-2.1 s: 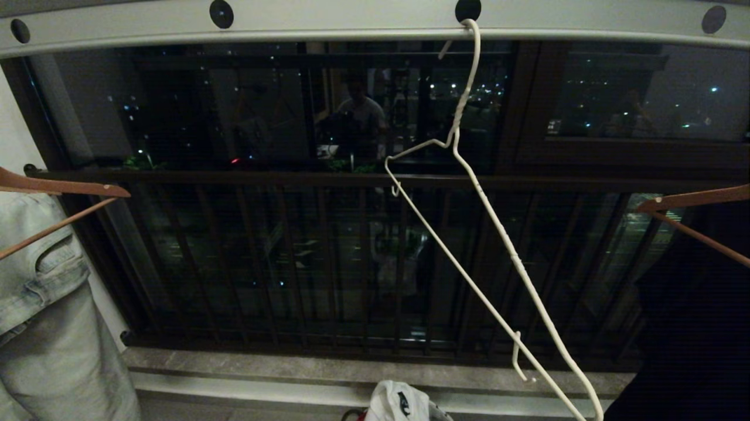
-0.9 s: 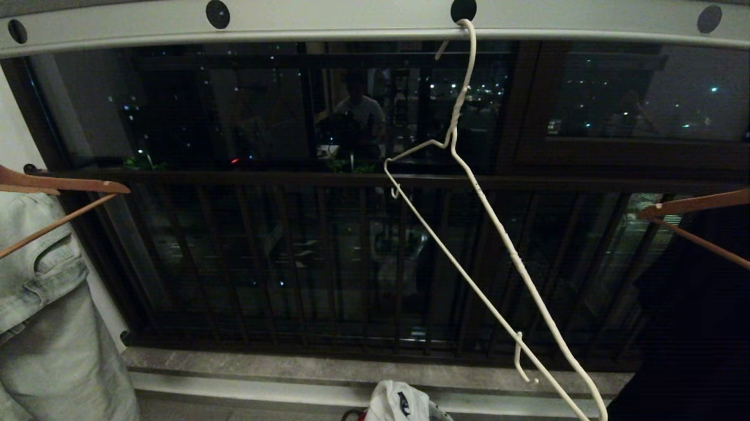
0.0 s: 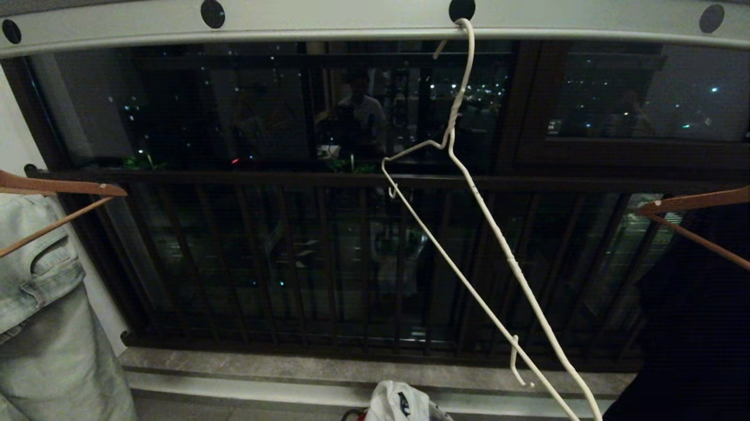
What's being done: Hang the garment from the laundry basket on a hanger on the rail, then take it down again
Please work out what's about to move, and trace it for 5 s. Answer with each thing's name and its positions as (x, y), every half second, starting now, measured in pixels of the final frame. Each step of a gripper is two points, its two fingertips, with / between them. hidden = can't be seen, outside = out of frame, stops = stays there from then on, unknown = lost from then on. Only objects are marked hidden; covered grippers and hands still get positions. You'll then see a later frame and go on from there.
white wire hanger: (473, 235) (479, 235) (478, 232) (479, 235) (472, 234) (475, 237) (462, 235) (444, 230) (426, 216) (416, 201) (404, 187)
robot's left gripper: outside (5, 283)/(7, 285) (263, 144)/(266, 144) (360, 142)/(413, 142) (431, 178)/(542, 188) (416, 190)/(520, 203) (398, 194)/(499, 206) (429, 198)/(458, 201) (438, 195)/(445, 196) (432, 182)/(439, 182) (424, 177)/(432, 178)

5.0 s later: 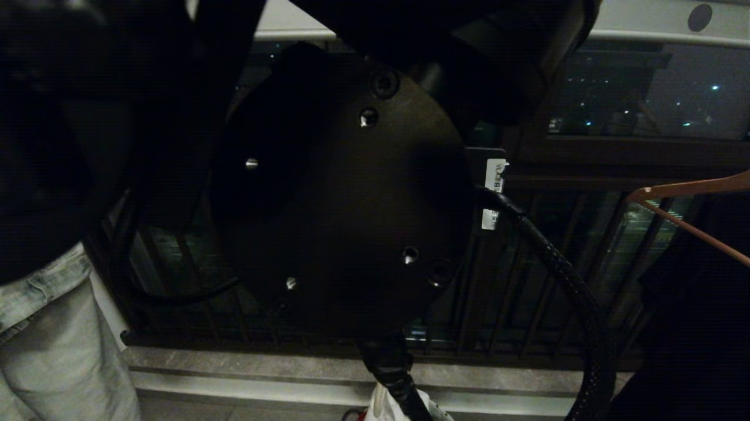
white wire hanger: (404, 187) (385, 177) (367, 199) (345, 208) (339, 261) (361, 286) (358, 299) (357, 305) (360, 304) stops
robot's left gripper: (424, 177)/(432, 178) (411, 160)/(420, 160) (393, 157)/(402, 157) (358, 225)/(368, 227) (321, 306)/(327, 311) (346, 317)/(349, 321) (348, 322)/(351, 326) (344, 321)/(347, 325) (349, 313)/(352, 317) stops

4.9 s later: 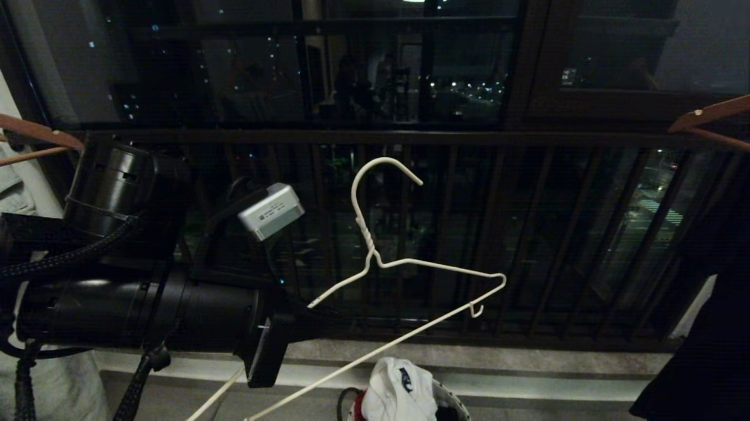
white T-shirt: (401, 403) (402, 397) (404, 386) (406, 375) (408, 370) (410, 365) (412, 359) (413, 350) (415, 340) (416, 334) (418, 324)

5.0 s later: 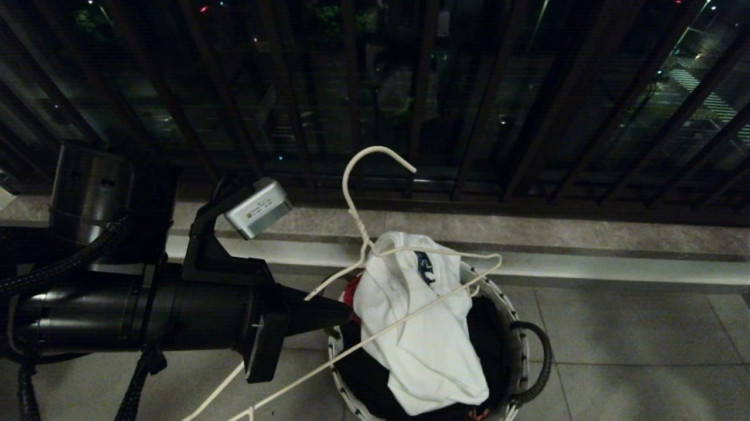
white wire hanger: (356, 291) (353, 287) (321, 277) (266, 259) (230, 237) (191, 201) (174, 189) (173, 188) (166, 184) (160, 181) (157, 179)
robot's left gripper: (350, 309)/(353, 313) (349, 305)/(352, 309) (337, 300)/(340, 303) (253, 289)/(256, 292) (229, 260)/(232, 263) (194, 220)/(196, 222) (184, 210)/(187, 211) (182, 208)/(184, 209) (175, 204)/(178, 205) (167, 198)/(170, 200) (167, 198)/(169, 199)
robot's right gripper: outside outside outside outside (695, 337)/(696, 336) (513, 244)/(514, 244) (411, 217)/(412, 217) (373, 224)/(394, 213) (365, 245)/(399, 221) (371, 266)/(407, 234) (388, 248)/(408, 230)

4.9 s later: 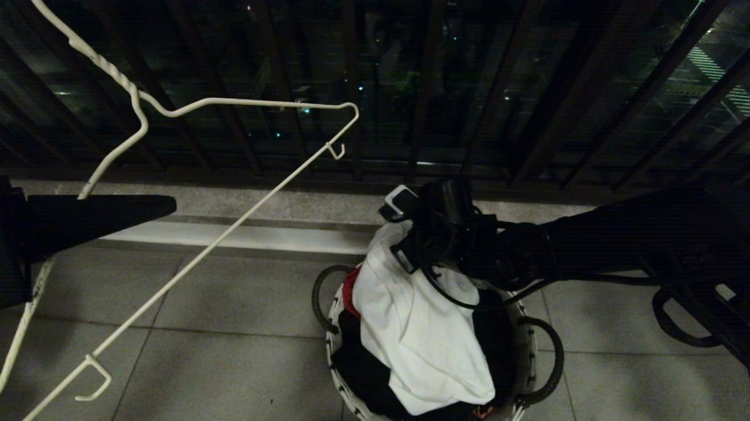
white wire hanger: (157, 179) (156, 180) (157, 197) (147, 220) (141, 227) (140, 226) (134, 225) (130, 225) (135, 227) (175, 230) (180, 212)
white T-shirt: (421, 319) (421, 315) (425, 301) (430, 305) (432, 321) (432, 323) (432, 322) (432, 315) (434, 289) (438, 255) (434, 268)
robot's left gripper: (167, 198)/(169, 199) (166, 198)/(169, 199) (169, 214)/(171, 215) (154, 250)/(156, 253) (149, 248)/(150, 251) (149, 248)/(151, 250) (143, 246)/(145, 249) (139, 246)/(140, 249) (141, 249)/(143, 252) (181, 254)/(183, 256) (208, 238)/(210, 239)
robot's right gripper: (386, 249)/(409, 228) (399, 227)/(401, 226) (400, 203)/(402, 202) (420, 200)/(422, 198) (405, 248)/(407, 246) (386, 265)/(411, 243) (391, 248)/(412, 230) (403, 225)/(405, 224) (409, 181)/(411, 180) (417, 130)/(420, 129) (407, 136)/(409, 135)

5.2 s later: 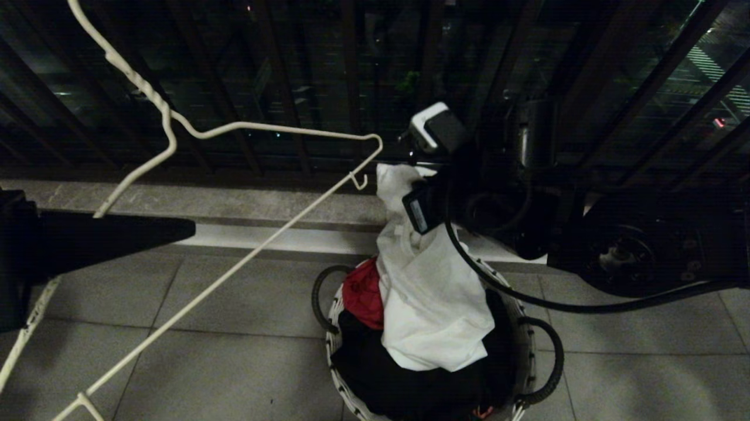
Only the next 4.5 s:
white wire hanger: (178, 203) (159, 192) (161, 194) (161, 194) (166, 201) (174, 210) (182, 220) (116, 174) (144, 168) (199, 171)
white T-shirt: (431, 278) (430, 298) (432, 296) (433, 292) (436, 270) (440, 240) (444, 209) (443, 185) (441, 178) (436, 179)
robot's left gripper: (186, 222)/(189, 223) (170, 207)/(174, 208) (172, 210)/(175, 211) (170, 210)/(173, 211) (172, 214)/(175, 215) (186, 237)/(189, 239) (190, 239)/(193, 241) (121, 183)/(123, 184) (161, 212)/(163, 213) (222, 186)/(225, 186)
robot's right gripper: (408, 185)/(410, 183) (409, 251)/(421, 240) (402, 251)/(432, 225) (426, 230)/(428, 228) (430, 171)/(432, 170) (438, 115)/(440, 114) (428, 74)/(431, 73) (428, 41)/(431, 41) (415, 35)/(418, 35) (395, 36)/(398, 36)

